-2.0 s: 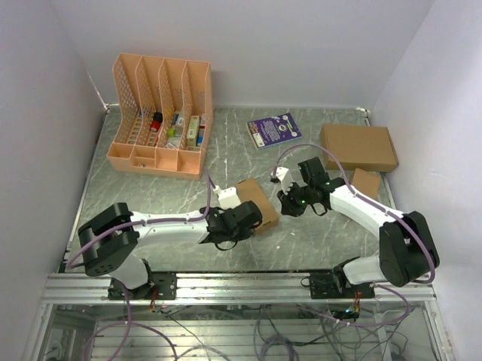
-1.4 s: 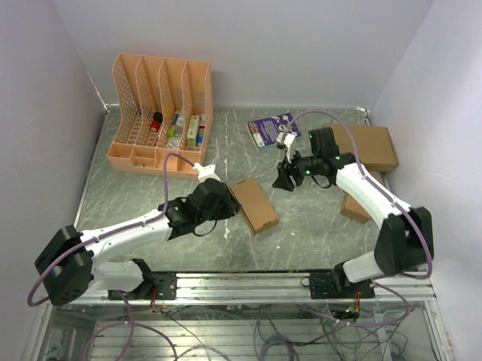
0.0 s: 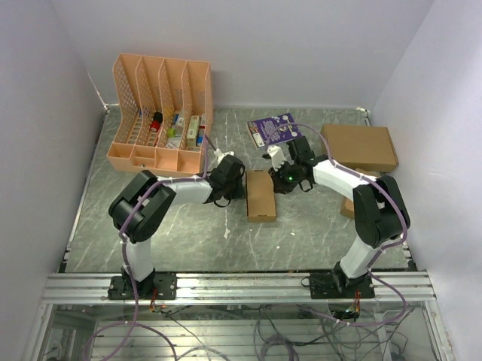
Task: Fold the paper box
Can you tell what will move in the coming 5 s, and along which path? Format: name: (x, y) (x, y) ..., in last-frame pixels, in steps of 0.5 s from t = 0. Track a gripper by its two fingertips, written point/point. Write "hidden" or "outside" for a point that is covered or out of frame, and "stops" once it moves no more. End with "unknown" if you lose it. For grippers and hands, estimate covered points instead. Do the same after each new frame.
robot's left gripper: (245, 195)/(245, 195) (234, 205)/(234, 205) (235, 221)/(235, 221) (239, 220)/(239, 220) (243, 217)/(243, 217) (248, 219)/(248, 219) (250, 220)/(250, 220) (247, 221)/(247, 221) (247, 220)/(247, 220) (250, 218)/(250, 218) (252, 216)/(252, 216)
robot's right gripper: (275, 191)/(277, 189) (285, 191)/(287, 185) (283, 211)/(283, 210) (280, 215)/(279, 214) (277, 216)/(277, 215) (276, 214)/(275, 213) (277, 214)/(277, 213) (276, 214)/(276, 213) (276, 215)/(276, 214) (277, 215)/(276, 214) (280, 214)/(279, 212)

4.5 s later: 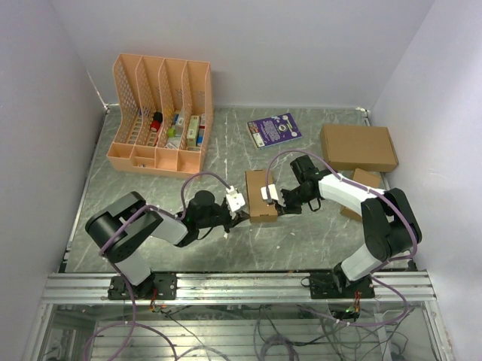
robot's left gripper: (250, 217)/(250, 217) (252, 216)/(252, 216) (239, 201)/(245, 205) (229, 192)/(245, 195) (231, 197)/(248, 196) (235, 200)/(251, 198) (239, 201)/(255, 198) (243, 203)/(258, 198) (249, 199)/(262, 193) (255, 200)/(267, 195) (257, 198)/(265, 195)
robot's right gripper: (277, 215)/(276, 214) (280, 213)/(280, 211) (281, 199)/(286, 180) (273, 185)/(283, 177) (271, 188)/(279, 187) (277, 187)/(280, 188) (278, 187)/(281, 188) stops

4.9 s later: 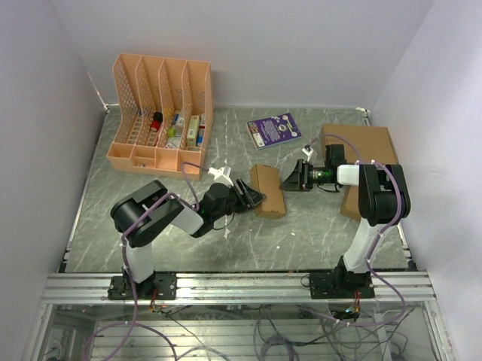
small brown cardboard box: (267, 192) (256, 188) (231, 189) (211, 190) (204, 193) (210, 195) (218, 198) (221, 199) stops
robot's left gripper: (257, 200)/(266, 196) (250, 194)/(259, 191) (215, 188)/(228, 187) (194, 188)/(208, 190) (197, 194)/(211, 199) (202, 199)/(223, 207) (213, 196)/(234, 202) (216, 174)/(236, 174) (190, 139)/(212, 138) (177, 133)/(201, 134) (176, 136)/(201, 136)
robot's right gripper: (280, 187)/(284, 188) (287, 176)/(291, 177) (291, 171)/(296, 170) (291, 171)/(296, 170) (291, 171)/(296, 170) (291, 171)/(296, 170) (291, 172)/(296, 171) (296, 166)/(303, 159) (316, 131)/(338, 117) (317, 125)/(340, 113) (320, 118)/(342, 109)

